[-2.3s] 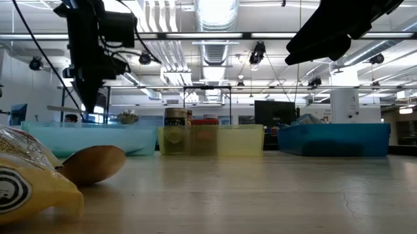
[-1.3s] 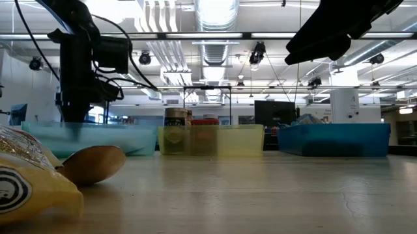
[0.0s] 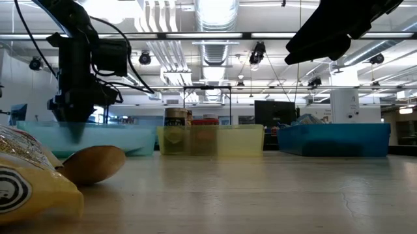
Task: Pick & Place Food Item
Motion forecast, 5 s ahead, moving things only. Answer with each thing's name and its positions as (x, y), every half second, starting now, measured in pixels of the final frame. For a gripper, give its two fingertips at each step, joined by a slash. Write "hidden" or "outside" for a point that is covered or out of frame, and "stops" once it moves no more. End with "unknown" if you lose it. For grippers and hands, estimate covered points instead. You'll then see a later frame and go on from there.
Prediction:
robot's left gripper: (71, 143)/(76, 144) (70, 143)/(78, 144) (80, 123)/(87, 123) (49, 103)/(32, 95) outside outside outside outside outside outside (97, 52)/(93, 25)
robot's right gripper: (286, 53)/(285, 64) (286, 53)/(285, 64) (287, 53)/(286, 64) (286, 52)/(286, 65) (286, 51)/(286, 64) (286, 51)/(286, 64) (286, 51)/(286, 64) (286, 51)/(286, 64) (286, 51)/(286, 64) (279, 38)/(278, 52) (281, 9)/(273, 22)

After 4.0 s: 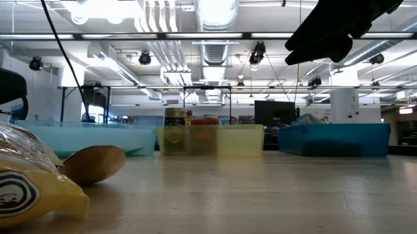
clear glass spice jar: hidden hidden hidden (158, 22) (153, 16) (151, 11) (149, 7) (149, 5) (147, 3) (146, 1) hidden
robot's left gripper: outside outside (97, 52)/(93, 25) (151, 41)/(153, 13) (146, 36)/(146, 5) (144, 32)/(144, 0) (143, 29)/outside (144, 25)/outside (142, 22)/outside (144, 31)/outside (150, 38)/outside
robot's right gripper: (286, 51)/(286, 64) (279, 38)/(278, 52) (281, 9)/(273, 22) outside outside (166, 5)/outside (174, 32)/outside (166, 28)/outside (161, 23)/(158, 2) (158, 20)/(160, 2) (163, 13)/outside

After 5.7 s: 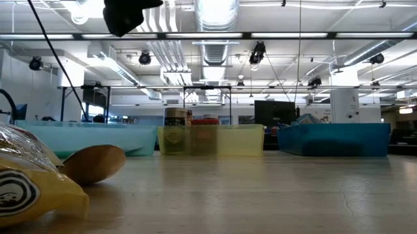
clear glass spice jar: hidden hidden hidden hidden hidden hidden hidden (188, 37) (210, 72) (219, 95) (220, 110)
robot's left gripper: (162, 6)/outside outside outside outside outside outside (166, 3)/outside (186, 42)/(188, 28) (207, 68)/(211, 63) (220, 97)/(221, 98) (225, 105)/(224, 106)
robot's right gripper: outside outside outside outside outside outside outside outside (273, 28)/(286, 34) (284, 52)/(294, 52) (279, 50)/(288, 49)

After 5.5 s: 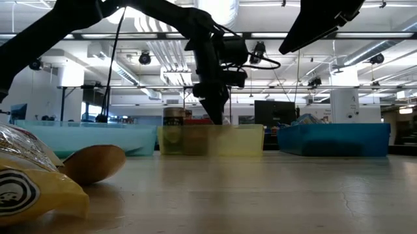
clear glass spice jar: (221, 125) (215, 128) (211, 131) (207, 135) stops
robot's left gripper: (221, 125)/(220, 126) (214, 128)/(211, 129) (213, 129)/(210, 129) (210, 139)/(206, 140) (214, 138)/(208, 141) (215, 135)/(211, 140) (216, 117)/(213, 121) (192, 87)/(190, 81) (147, 74)/(134, 59) (110, 105)/(84, 96) (110, 126)/(71, 129)
robot's right gripper: (280, 53)/(290, 51) (281, 54)/(290, 51) (280, 53)/(290, 52) (274, 40)/(285, 42) (273, 37)/(284, 40) (274, 38)/(285, 42) (273, 39)/(283, 42) (273, 39)/(283, 42) (268, 32)/(278, 42) (256, 20)/(270, 37) (257, 22)/(271, 39)

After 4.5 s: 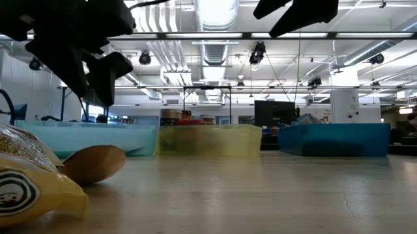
wooden spoon with green handle: (66, 166) (66, 166) (66, 166) (67, 166) (70, 167) (78, 168) (105, 132) (118, 87) (113, 87) (99, 115) (93, 134)
robot's left gripper: (110, 105)/(84, 96) (110, 126)/(71, 129) (107, 157)/(55, 168) (98, 171)/(41, 182) (72, 178)/(53, 180) (71, 176)/(70, 176) (94, 146)/(93, 146) (119, 75)/(119, 75) (115, 86)/(115, 86) (103, 112)/(103, 112) (95, 136)/(95, 136)
robot's right gripper: (256, 20)/(270, 37) (257, 22)/(271, 39) (258, 27)/(273, 43) (258, 27)/(273, 43) (258, 27)/(272, 43) (258, 27)/(272, 43) (258, 28)/(273, 43) (257, 27)/(272, 43) (255, 24)/(271, 42) (255, 25)/(271, 42) (259, 29)/(274, 48)

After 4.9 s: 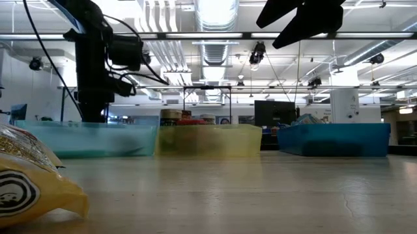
wooden spoon with green handle: (93, 133) (95, 138) (97, 147) stops
robot's left gripper: (94, 133)/(94, 133) (93, 140)/(93, 140) (91, 145)/(91, 145) (92, 151)/(92, 151) (92, 151)/(92, 151) (84, 146)/(85, 148) (92, 121)/(96, 120) (76, 89)/(69, 77) (60, 56)/(37, 39) (66, 95)/(49, 75) (42, 144)/(22, 122)
robot's right gripper: (258, 28)/(274, 47) (259, 30)/(274, 49) (259, 30)/(274, 48) (259, 30)/(274, 49) (259, 30)/(274, 49) (259, 30)/(274, 49) (259, 29)/(274, 49) (233, 14)/(256, 56) (167, 28)/(205, 79) outside/(205, 45) (178, 2)/(212, 53)

